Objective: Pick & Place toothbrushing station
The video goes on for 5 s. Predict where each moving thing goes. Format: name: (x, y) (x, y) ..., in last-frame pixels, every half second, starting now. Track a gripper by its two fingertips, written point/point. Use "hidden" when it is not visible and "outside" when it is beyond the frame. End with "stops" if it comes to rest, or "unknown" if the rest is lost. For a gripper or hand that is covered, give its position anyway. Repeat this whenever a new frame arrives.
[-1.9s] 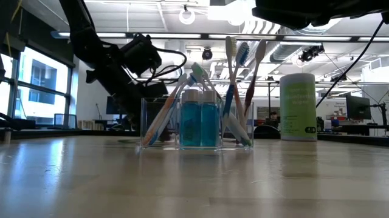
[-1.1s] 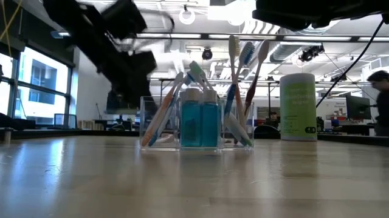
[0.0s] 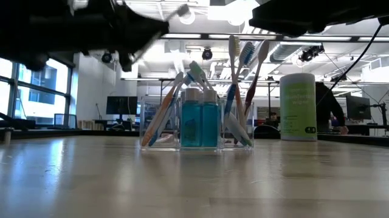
green and white toothbrush: (158, 35) (175, 52) (179, 54) (176, 71) (168, 80) (164, 84) (162, 86) (153, 87) (145, 87) (146, 91) (152, 94)
clear plastic toothbrush organizer: (197, 124) (197, 124) (195, 124) (192, 124) (188, 124) stops
robot's left gripper: (167, 26)/(167, 24) (182, 48)/(183, 46) (192, 45)/(192, 43) (190, 68)/(190, 66) (179, 74)/(179, 72) (176, 77)/(176, 76) (176, 79)/(176, 78) (160, 78)/(161, 78) (148, 80)/(149, 80) (147, 82)/(151, 83) (142, 69)/(147, 70)
robot's right gripper: (253, 13)/(250, 22) (258, 9)/(250, 25) (265, 5)/(254, 22) (267, 4)/(255, 23) (266, 5)/(254, 23) (266, 4)/(254, 24) (267, 4)/(254, 23) (267, 4)/(254, 23) (267, 4)/(254, 23) (265, 5)/(254, 24) (259, 8)/(252, 20)

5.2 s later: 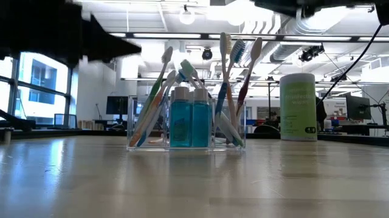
maroon and white toothbrush: (218, 142) (218, 142) (218, 142) (218, 142) (218, 142) (218, 142) (218, 142) (218, 142) (222, 141) (229, 141) (229, 141)
robot's left gripper: (136, 54)/(141, 54) (121, 20)/(127, 18) (113, 22)/(120, 21) (112, 13)/(117, 6) (103, 3)/outside (109, 13)/(112, 6) (110, 11)/(112, 1) (110, 12)/(112, 4) stops
robot's right gripper: outside/(255, 6) (221, 10)/(226, 12) (239, 73)/(244, 77) (229, 105)/(235, 107) (225, 128)/(231, 126) (218, 136)/(224, 133) (221, 143)/(227, 139) (227, 142)/(227, 142) (229, 144)/(229, 144) (248, 104)/(248, 104) (245, 94)/(245, 94)

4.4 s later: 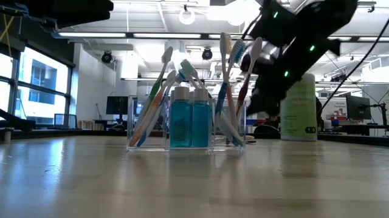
maroon and white toothbrush: (229, 141) (229, 141) (229, 141) (229, 141) (229, 141) (236, 141) (246, 141) (255, 141) (259, 140) stops
robot's right gripper: (246, 115)/(246, 115) (246, 90)/(246, 90) (242, 100)/(244, 101) (248, 130)/(253, 126) (240, 146)/(245, 141) (249, 146)/(249, 146) (264, 141)/(264, 141) (281, 147)/(281, 147) (269, 126)/(269, 126) (243, 111)/(246, 108) (244, 117)/(243, 112)

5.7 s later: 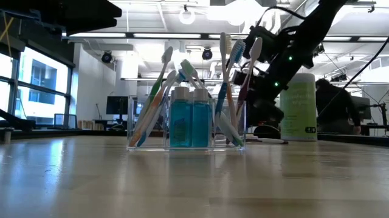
green toothbrush with green bristles: (235, 140) (235, 140) (237, 139) (243, 105) (251, 48) hidden hidden hidden hidden hidden hidden
maroon and white toothbrush: (260, 140) (260, 140) (266, 142) (271, 142) (275, 142) stops
robot's left gripper: (116, 21)/(120, 13) (116, 21)/(120, 12) (116, 21)/(120, 13) (116, 21)/(120, 13) (112, 18)/(115, 6) (112, 15)/(114, 3) outside outside outside outside (174, 3)/outside
robot's right gripper: (238, 129)/(236, 123) (236, 142)/(233, 135) (241, 149)/(240, 146) (249, 135)/(249, 134) (256, 64)/(256, 63) (258, 22)/(257, 21) outside outside outside outside outside

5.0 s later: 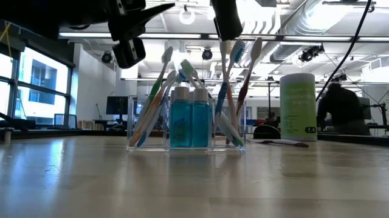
green toothbrush with green bristles: hidden hidden (126, 20) (126, 13) (144, 31) (149, 57) (146, 70) (144, 84) (147, 84) (149, 85) (151, 85)
robot's left gripper: (174, 3)/outside outside outside outside outside (163, 20)/(163, 20) (163, 38)/(163, 37) (157, 64)/(157, 62) (141, 48)/(141, 43) (119, 39)/(120, 34) (114, 36)/(114, 30)
robot's right gripper: outside outside (162, 10)/outside outside outside outside outside outside outside (280, 64)/(283, 61) (269, 107)/(273, 106)

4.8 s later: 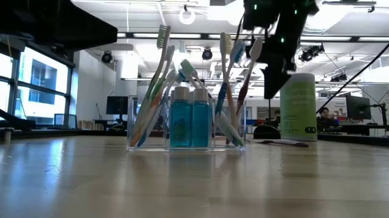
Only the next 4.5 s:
maroon and white toothbrush: (277, 142) (277, 142) (277, 142) (277, 142) (277, 142) (277, 142) (277, 142) (279, 140) (278, 119) (276, 80)
robot's left gripper: (116, 38)/(117, 32) (121, 36)/(119, 26) (130, 58)/(128, 51) (131, 60)/(130, 54) (131, 60)/(130, 54) (131, 61)/(129, 55) (131, 60)/(129, 54) (133, 62)/(132, 55) (135, 68)/(134, 62) (134, 69)/(132, 62)
robot's right gripper: (266, 96)/(270, 95) (256, 107)/(260, 107) (257, 111)/(262, 111) (247, 128)/(252, 127) (244, 128)/(250, 127) (247, 141)/(252, 139) (250, 145)/(251, 144) (251, 143)/(251, 142) (246, 122)/(246, 122) (240, 67)/(240, 67)

